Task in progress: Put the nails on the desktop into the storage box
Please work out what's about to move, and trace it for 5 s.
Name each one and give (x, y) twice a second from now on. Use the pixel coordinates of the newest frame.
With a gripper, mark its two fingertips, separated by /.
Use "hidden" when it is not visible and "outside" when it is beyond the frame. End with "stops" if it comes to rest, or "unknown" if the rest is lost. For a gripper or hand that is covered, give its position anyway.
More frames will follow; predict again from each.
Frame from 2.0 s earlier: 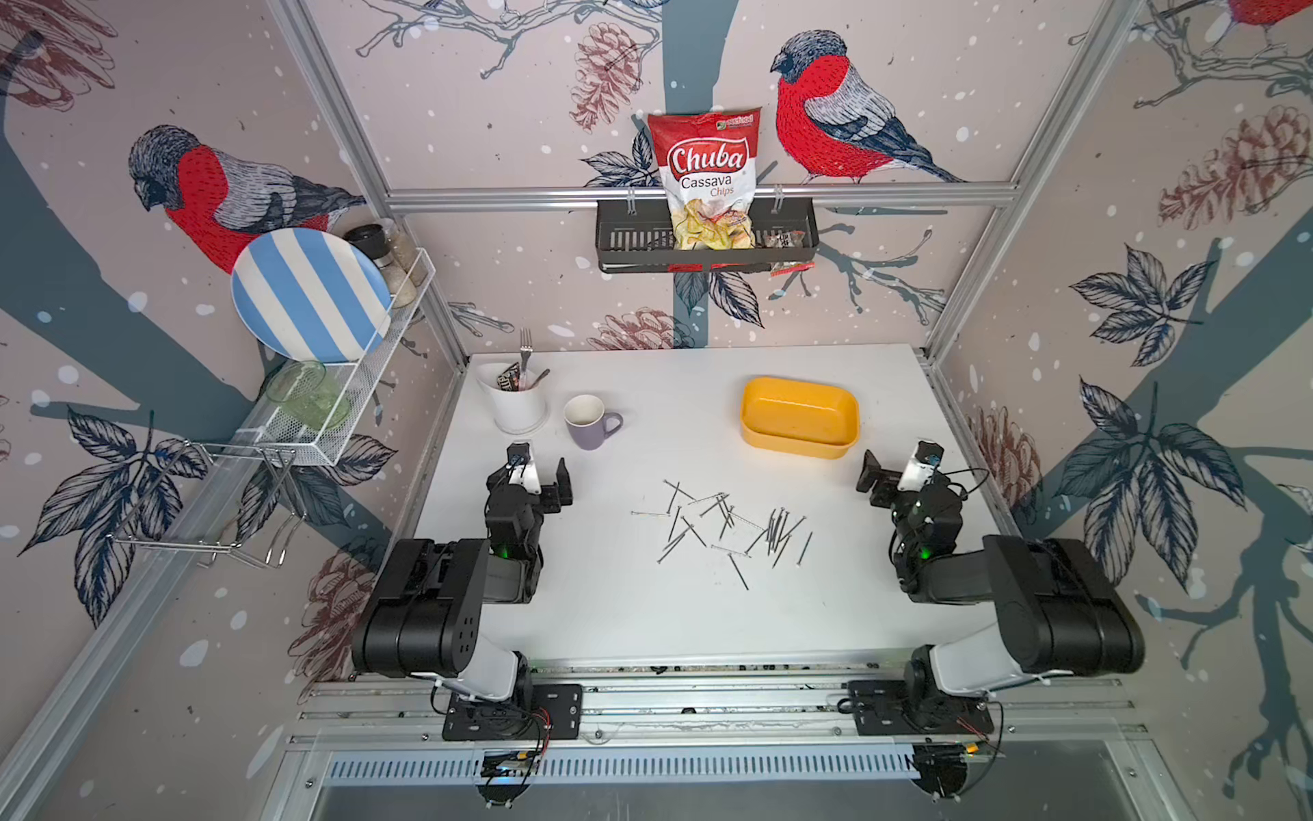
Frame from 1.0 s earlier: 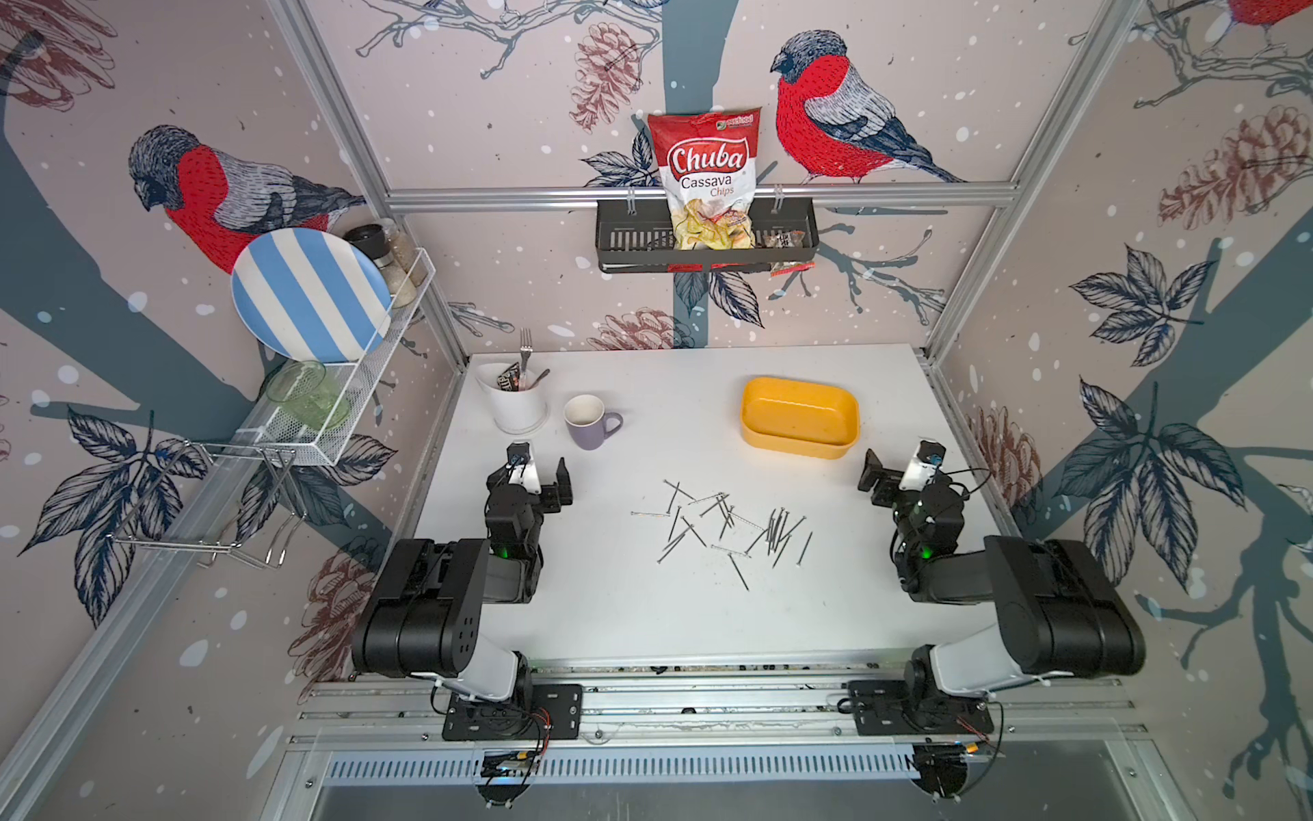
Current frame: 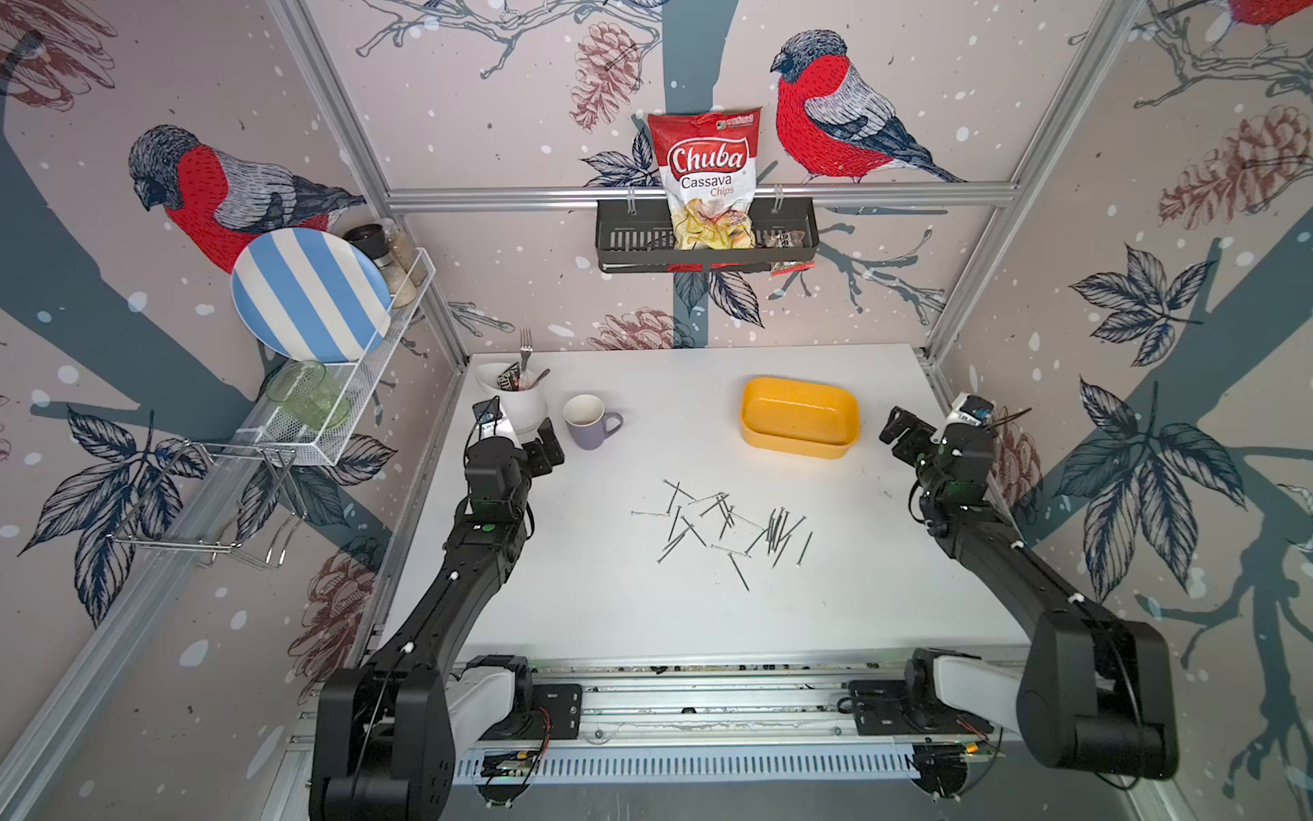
yellow storage box: (798, 417) (798, 417) (798, 417) (798, 417) (798, 417) (775, 408) (739, 418) (723, 439) stops
left gripper: (501, 423)/(546, 419) (577, 421)/(606, 430) (658, 420)/(668, 442) (705, 422)/(704, 453) (702, 431)/(700, 462) (699, 432)/(697, 465) (691, 434)/(691, 467) stops
right gripper: (895, 408)/(938, 425) (874, 412)/(910, 428) (856, 417)/(885, 434) (844, 422)/(866, 436) (841, 425)/(856, 433) (819, 419)/(834, 426) (786, 425)/(800, 430) (772, 443)/(786, 447) (774, 447)/(791, 451) (776, 439)/(797, 443) (780, 431)/(804, 435)

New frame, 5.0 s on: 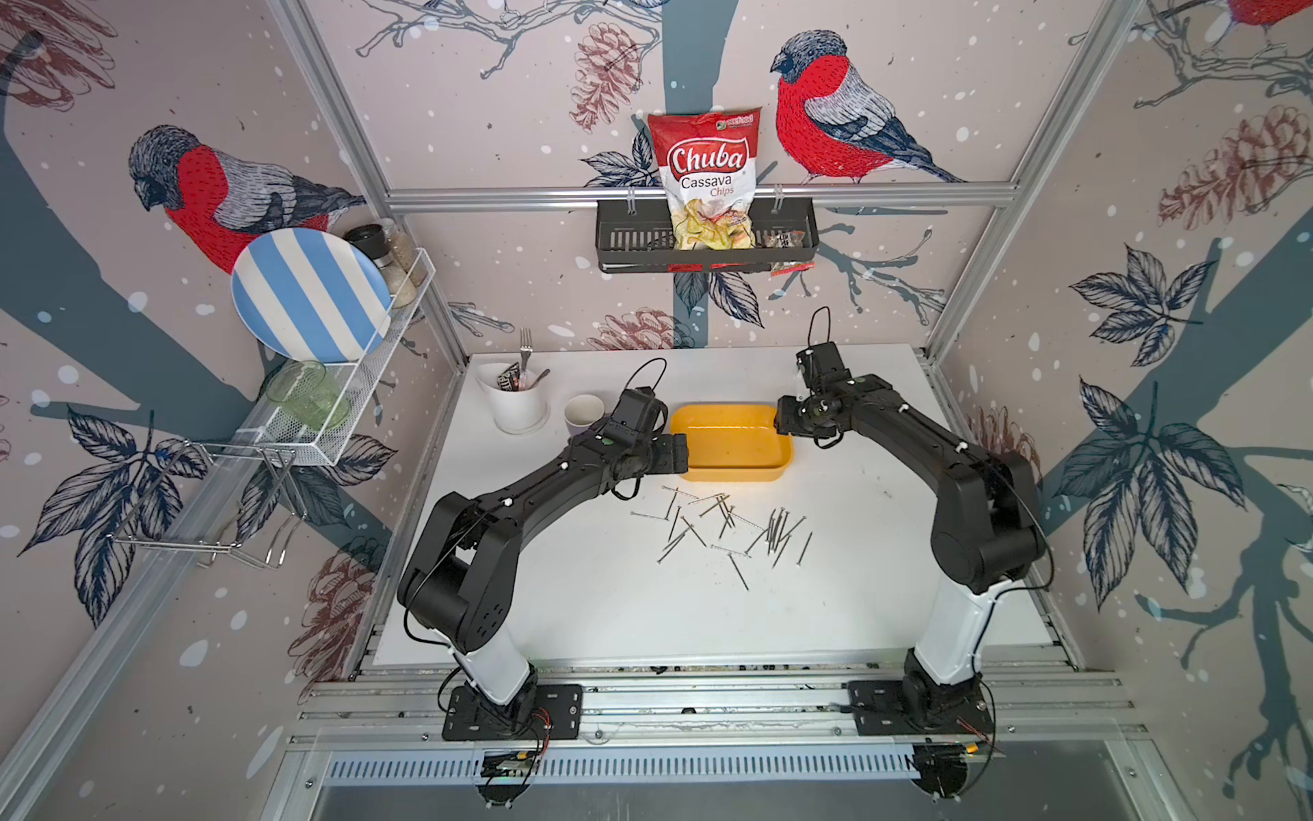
steel nail: (804, 548) (804, 548) (804, 548) (806, 549) (809, 549) (820, 504) (806, 440) (786, 434) (765, 444) stops
left gripper: (685, 437)/(685, 470) (716, 464)/(710, 497) (718, 472)/(712, 505) (717, 472)/(710, 505) (716, 472)/(710, 505) (719, 467)/(713, 500) (717, 451)/(712, 484) (709, 446)/(705, 479) (701, 444)/(697, 478) (702, 441)/(699, 475) (706, 437)/(704, 470)
right gripper: (780, 431)/(804, 435) (800, 505)/(825, 511) (800, 544)/(819, 550) (802, 544)/(814, 549) (804, 541)/(814, 545) (814, 500)/(824, 503) (798, 443)/(809, 445) (778, 436)/(789, 437) (759, 442)/(771, 442) (757, 431)/(773, 431) (759, 415)/(780, 417)

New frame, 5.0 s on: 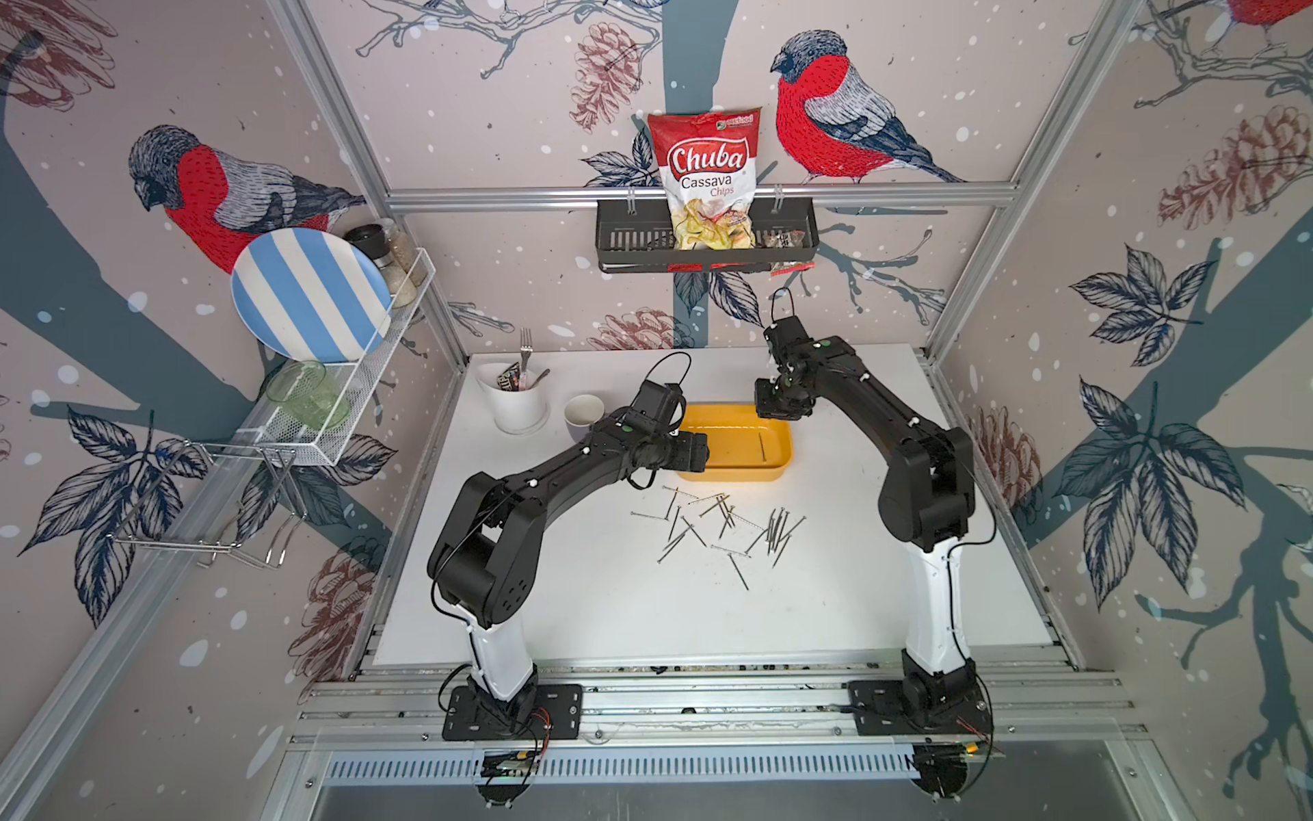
steel nail: (790, 530) (790, 530) (790, 530) (790, 530) (790, 530) (790, 530) (788, 530) (812, 514) (813, 483) (787, 467) (760, 451)
steel nail: (780, 552) (780, 552) (780, 552) (780, 552) (780, 552) (780, 552) (780, 552) (793, 560) (805, 578) stops
left gripper: (706, 437)/(704, 470) (730, 455)/(722, 490) (727, 460)/(718, 495) (718, 462)/(709, 496) (710, 464)/(700, 497) (691, 472)/(683, 505) (683, 472)/(675, 507) (692, 453)/(686, 486) (698, 434)/(694, 467) (689, 440)/(684, 474) (681, 446)/(675, 481)
right gripper: (759, 415)/(780, 417) (795, 472)/(815, 477) (800, 505)/(818, 516) (797, 507)/(814, 519) (794, 509)/(810, 521) (790, 511)/(804, 521) (792, 515)/(800, 521) (814, 500)/(822, 506) (813, 471)/(821, 477) (784, 456)/(793, 459) (755, 440)/(765, 441)

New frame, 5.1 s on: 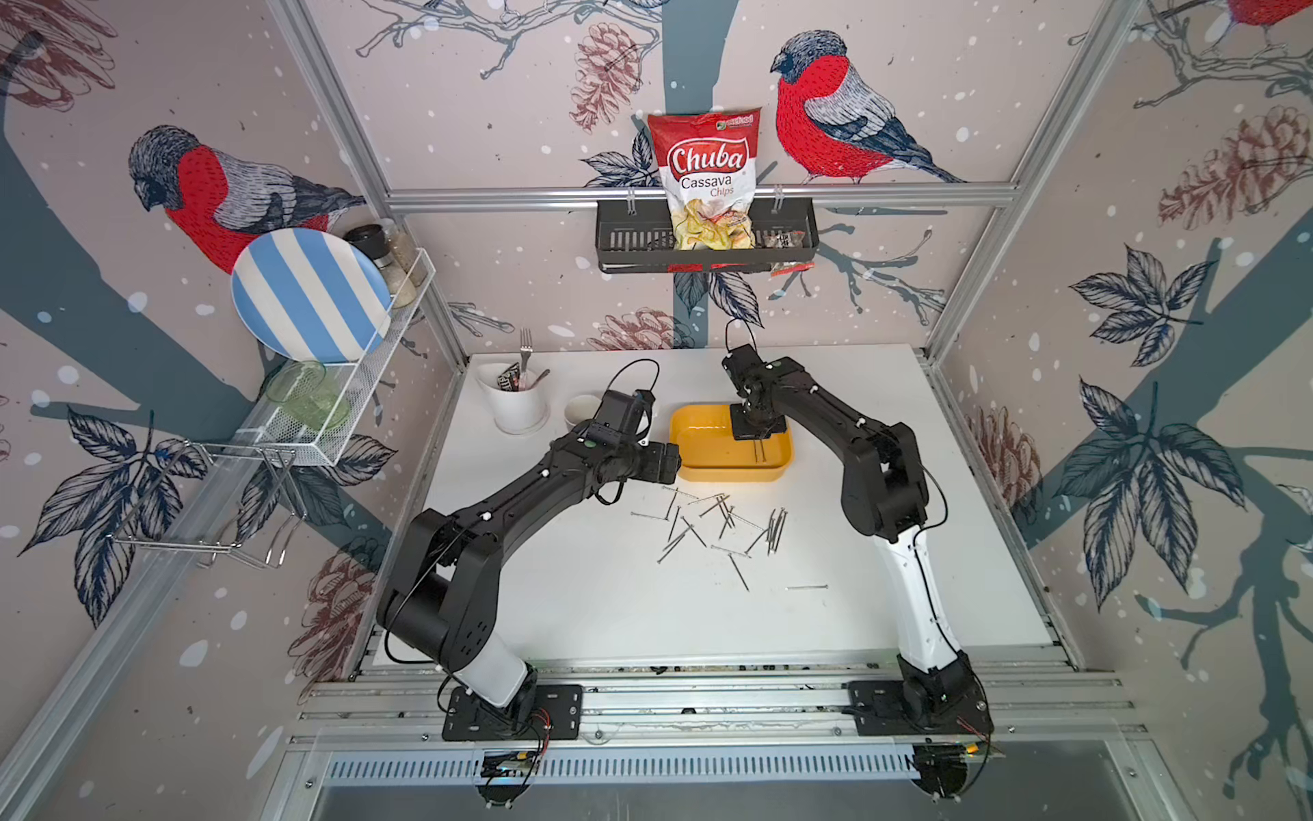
steel nail: (808, 587) (806, 589) (806, 593) (806, 591) (806, 589) (806, 589) (808, 589) (800, 573) (786, 546) (773, 520) (745, 470)
left gripper: (679, 447)/(673, 482) (677, 449)/(671, 484) (693, 460)/(685, 493) (755, 521)/(733, 540) (797, 566)/(766, 576) (810, 586)/(778, 593) (814, 592)/(794, 595) (807, 573)/(794, 577) (794, 544)/(781, 550) (781, 515)/(768, 524) (752, 459)/(743, 469)
right gripper: (749, 437)/(759, 437) (753, 443)/(767, 443) (757, 417)/(778, 421) (826, 472)/(847, 486) (871, 505)/(891, 527) (879, 507)/(898, 530) (880, 506)/(898, 532) (869, 497)/(887, 523) (853, 483)/(872, 508) (837, 469)/(857, 492) (811, 455)/(834, 474)

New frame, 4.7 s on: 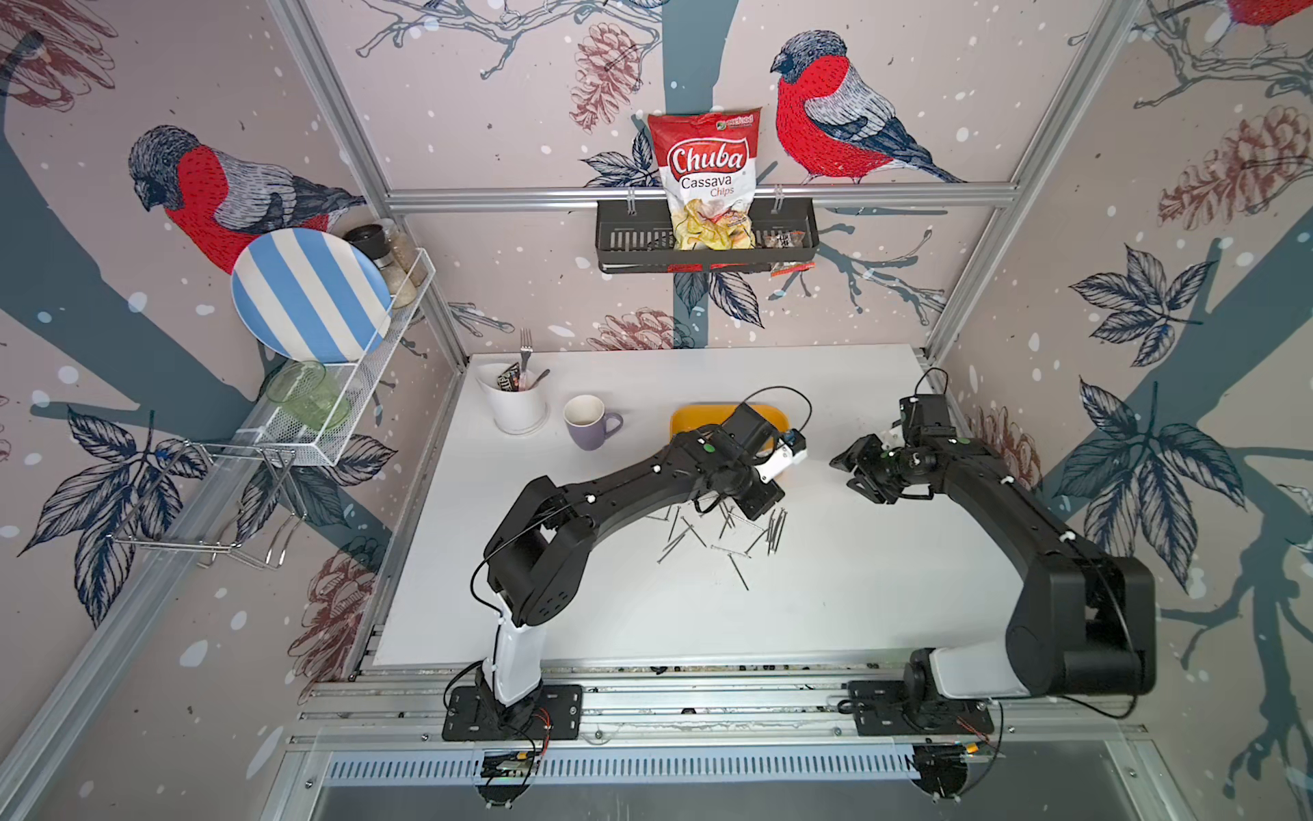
steel nail: (767, 509) (730, 444) (732, 434) (738, 442) (741, 449) stops
steel nail: (739, 573) (739, 573) (739, 573) (739, 573) (739, 573) (739, 573) (739, 573) (739, 573) (739, 573) (724, 565) (713, 496)
left gripper: (775, 503)/(763, 513) (736, 429)/(729, 440) (735, 420)/(730, 428) (738, 429)/(736, 437) (748, 432)/(739, 445) (755, 422)/(744, 436) (709, 426)/(701, 444) (670, 445)/(665, 470) (666, 456)/(661, 482) (665, 461)/(659, 486) (658, 453)/(652, 476)
right gripper: (831, 464)/(851, 486) (798, 448)/(822, 466) (795, 442)/(820, 459) (796, 449)/(821, 463) (795, 456)/(819, 468) (778, 470)/(803, 481) (743, 519)/(766, 524) (726, 561)/(749, 560) (730, 569)/(745, 567) (718, 562)/(728, 560) (708, 489)/(718, 488)

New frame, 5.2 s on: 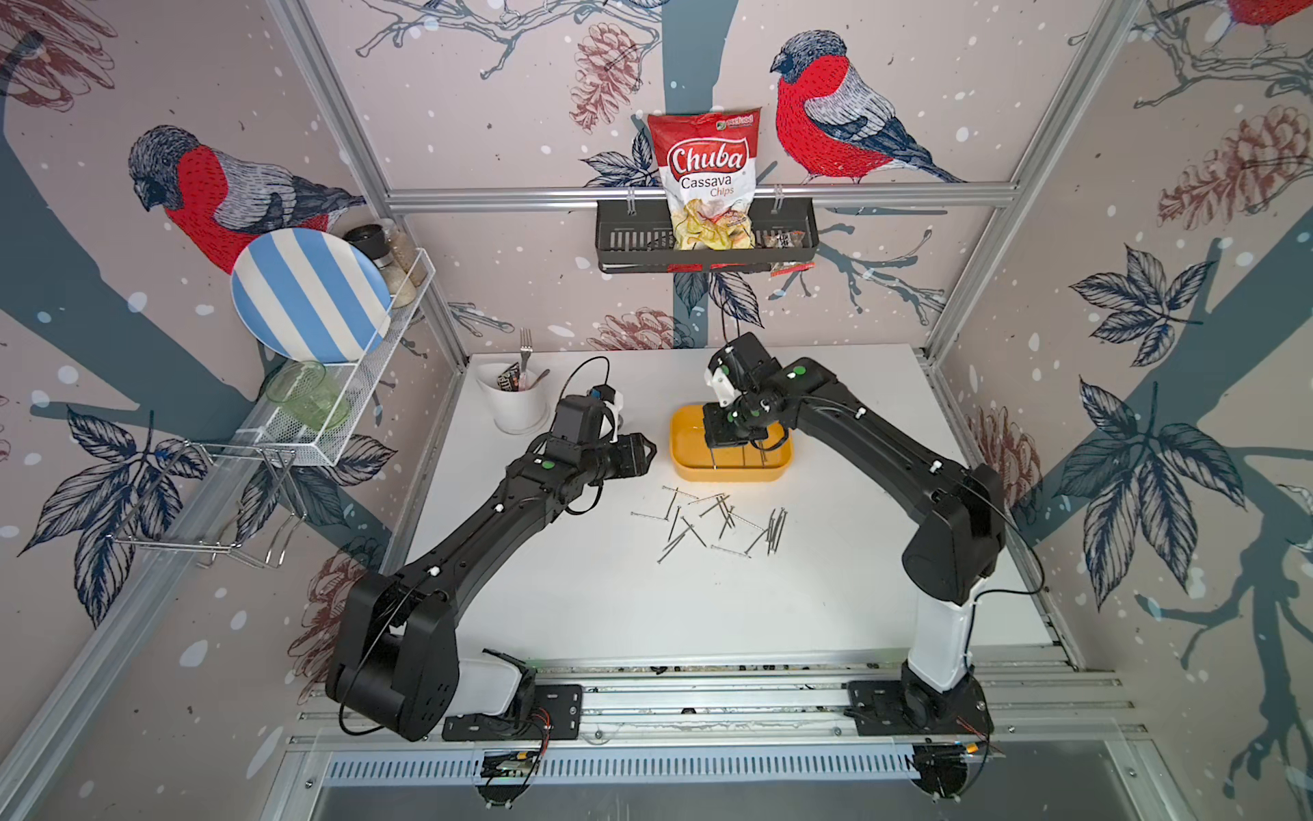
steel nail: (712, 454) (739, 442) (752, 440) (750, 450) stops
left gripper: (654, 445)/(648, 468) (688, 431)/(678, 451) (708, 424)/(695, 442) (707, 429)/(695, 445) (709, 440)/(694, 457) (723, 457)/(706, 475) (732, 470)/(715, 489) stops
right gripper: (708, 443)/(718, 443) (735, 432)/(745, 432) (748, 430)/(759, 430) (743, 440)/(757, 440) (744, 436)/(764, 437) (767, 461)/(788, 466) (775, 510)/(795, 516) (774, 514)/(792, 520) (775, 515)/(789, 521) stops

